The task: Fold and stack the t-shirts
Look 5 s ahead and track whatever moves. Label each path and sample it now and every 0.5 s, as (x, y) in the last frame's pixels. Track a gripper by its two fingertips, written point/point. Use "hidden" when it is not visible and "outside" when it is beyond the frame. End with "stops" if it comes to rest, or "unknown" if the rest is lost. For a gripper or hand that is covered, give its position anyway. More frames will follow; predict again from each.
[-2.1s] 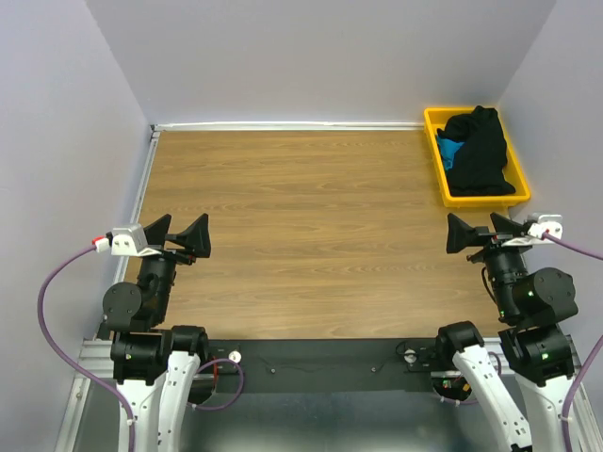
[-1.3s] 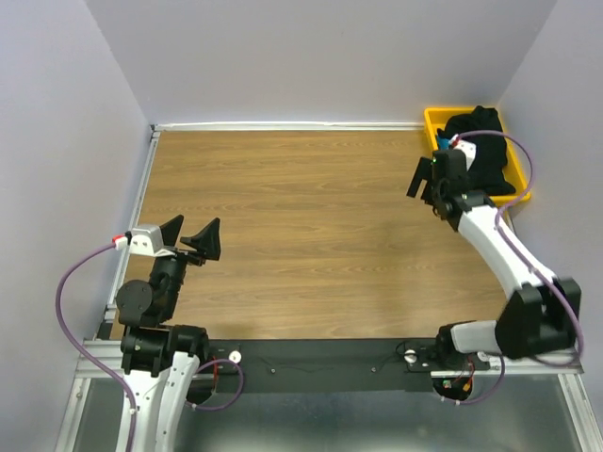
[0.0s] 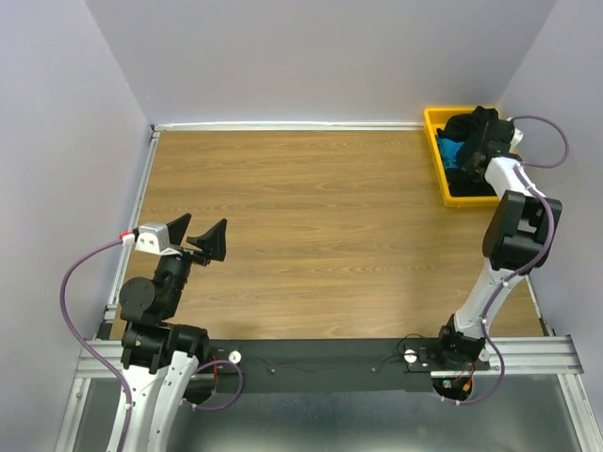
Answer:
black t-shirt: (479, 153) (477, 137) (435, 123) (334, 175) (318, 188) (318, 188) (302, 205) (285, 222) (268, 239) (268, 239) (287, 235)
robot's left gripper: (191, 213)/(224, 217) (192, 212)/(225, 217) (192, 212)/(225, 217) (193, 212)/(226, 217) (204, 211)/(235, 212) (232, 217)/(257, 215) (252, 215)/(274, 210) (243, 216)/(267, 212) (238, 217)/(264, 213) (230, 236)/(256, 228) (262, 212)/(280, 212)
robot's right gripper: (472, 173)/(472, 173) (527, 88)/(527, 88) (422, 48)/(422, 48) (262, 151)/(278, 147) (300, 197)/(319, 194) (361, 192)/(380, 194) (364, 198)/(381, 203) (353, 207)/(353, 207) (291, 222)/(308, 219) (321, 219)/(337, 216) (332, 234)/(349, 231)

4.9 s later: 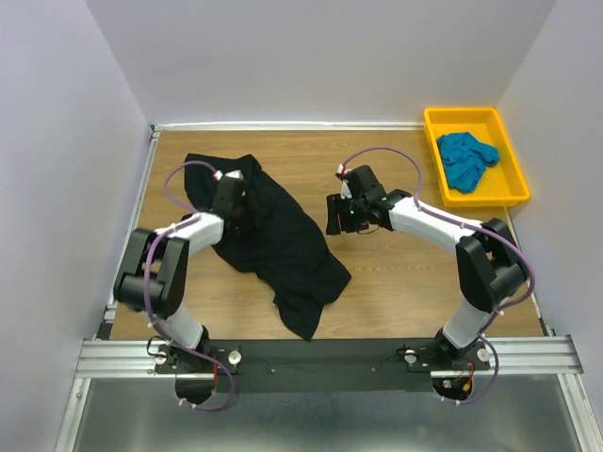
black t-shirt: (268, 239) (342, 223) (342, 223) (342, 223) (342, 223) (346, 175) (319, 221) (316, 228) stops
robot's left gripper: (242, 225)/(260, 221) (316, 193)/(336, 202) (288, 227)/(312, 233) (288, 242)/(312, 248) (283, 236)/(307, 241) (224, 204)/(252, 202) (219, 213)/(246, 210) (251, 215)/(276, 215) (277, 211)/(298, 212) (276, 211)/(276, 211) (240, 243)/(240, 243)
robot's right gripper: (328, 231)/(344, 228) (346, 236)/(363, 233) (367, 230)/(385, 231) (392, 231)/(409, 237) (394, 236)/(394, 236) (382, 132)/(382, 132) (280, 244)/(294, 238) (351, 212)/(368, 212) (355, 220)/(371, 220) (354, 221)/(371, 221) (350, 214)/(366, 214)

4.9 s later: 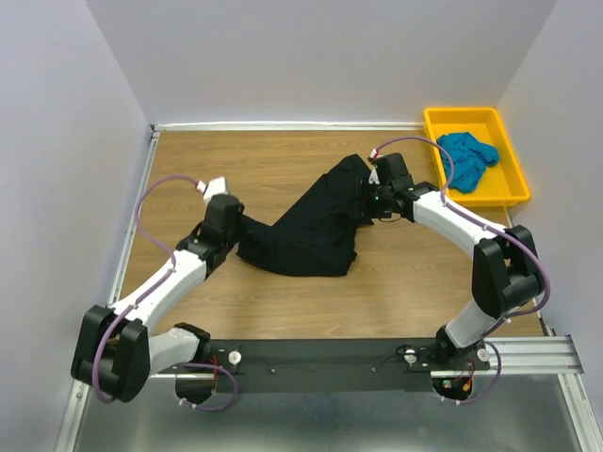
black t-shirt: (313, 227) (311, 227) (311, 227) (306, 233) (301, 234) (301, 234) (301, 234) (301, 234) (302, 233) (307, 232) (309, 232)
robot's left gripper: (243, 225)/(243, 225) (231, 227)/(252, 216) (272, 241)/(283, 239) (264, 261)/(273, 260) (274, 223)/(297, 219) (281, 230)/(303, 229) (287, 238)/(299, 238) (288, 239)/(290, 240) (281, 237)/(281, 237) (265, 227)/(265, 227) (262, 245)/(262, 245)
robot's right gripper: (351, 214)/(367, 214) (348, 215)/(364, 215) (326, 233)/(334, 232) (326, 273)/(333, 271) (324, 256)/(341, 252) (331, 253)/(350, 250) (334, 255)/(353, 251) (334, 254)/(353, 251) (349, 238)/(368, 238) (360, 215)/(378, 219) (351, 221)/(363, 224)

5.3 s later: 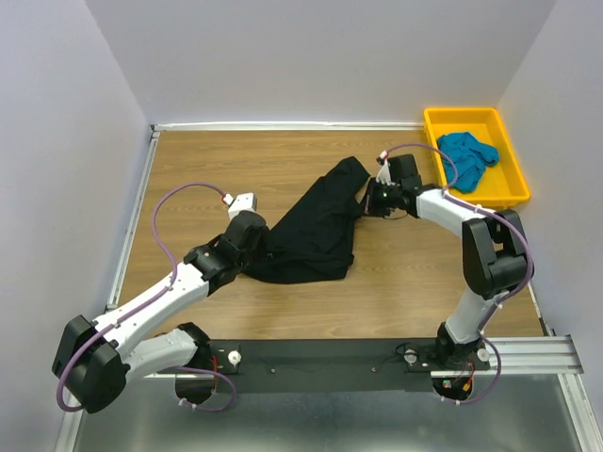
black t-shirt: (310, 232) (310, 203) (304, 213) (304, 213) (289, 196) (294, 150) (305, 157) (308, 198) stops
robot's left gripper: (266, 246)/(266, 246) (269, 245)/(269, 245) (266, 245)/(266, 245) (260, 238)/(260, 238) (234, 205)/(234, 205) (165, 79)/(165, 79) (160, 116)/(160, 116) (224, 147)/(224, 147) (236, 132)/(236, 132) stops
robot's right gripper: (355, 212)/(355, 212) (278, 128)/(278, 128) (291, 183)/(307, 182) (353, 207)/(367, 211) (355, 205)/(355, 205) (393, 75)/(393, 75) (405, 95)/(405, 95) (379, 146)/(379, 146) (371, 178)/(383, 176) (351, 205)/(362, 198) (351, 214)/(361, 206)

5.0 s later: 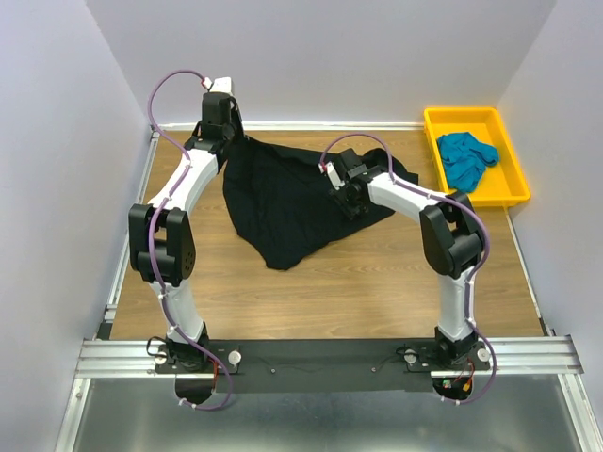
black t-shirt: (309, 196) (304, 191) (297, 183) (305, 206) (310, 215) (303, 180) (284, 111) (260, 139) (267, 204) (293, 241) (296, 237)
robot's left gripper: (237, 129)/(237, 129) (236, 127)/(236, 127) (222, 110)/(222, 110) (232, 172)/(232, 172) (236, 161)/(236, 161) (227, 128)/(227, 128) (139, 11)/(139, 11) (21, 68)/(21, 68) (131, 58)/(131, 58) (227, 144)/(235, 145) (209, 137)/(224, 134)
robot's right gripper: (352, 215)/(362, 206) (361, 205)/(361, 205) (359, 171)/(359, 171) (348, 231)/(348, 231) (343, 227)/(345, 225) (368, 175)/(368, 175) (421, 60)/(421, 60) (466, 72)/(466, 72) (419, 111)/(419, 111) (400, 179)/(400, 179) (400, 176)/(400, 176)

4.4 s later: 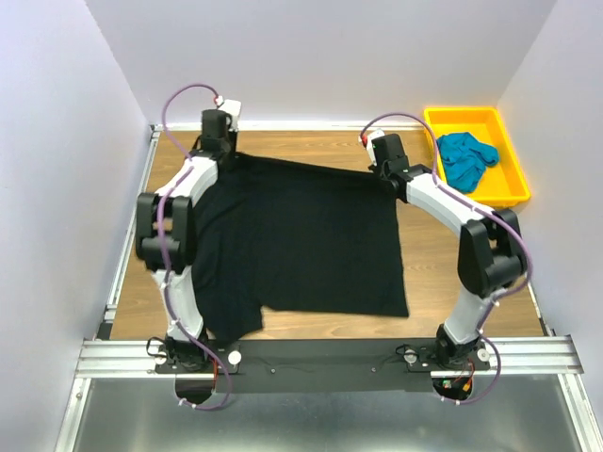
black t-shirt: (292, 241) (295, 238) (298, 236) (298, 237) (298, 238) (298, 238) (298, 238) (298, 238) (298, 237) (299, 235) (297, 223)
robot's left gripper: (226, 145)/(228, 146) (211, 134)/(231, 131) (219, 181)/(220, 180) (206, 188)/(206, 188) (204, 189)/(204, 189) (190, 168)/(207, 162) (204, 160)/(218, 159) (216, 161)/(230, 161) (228, 164)/(228, 164) (218, 158)/(218, 158) (213, 137)/(213, 137)
robot's right gripper: (399, 178)/(399, 178) (400, 177)/(400, 177) (402, 174)/(402, 174) (415, 178)/(415, 178) (413, 177)/(413, 177) (411, 175)/(411, 175) (410, 173)/(410, 173) (410, 173)/(410, 173) (410, 174)/(410, 174) (409, 171)/(409, 171) (410, 160)/(410, 160)

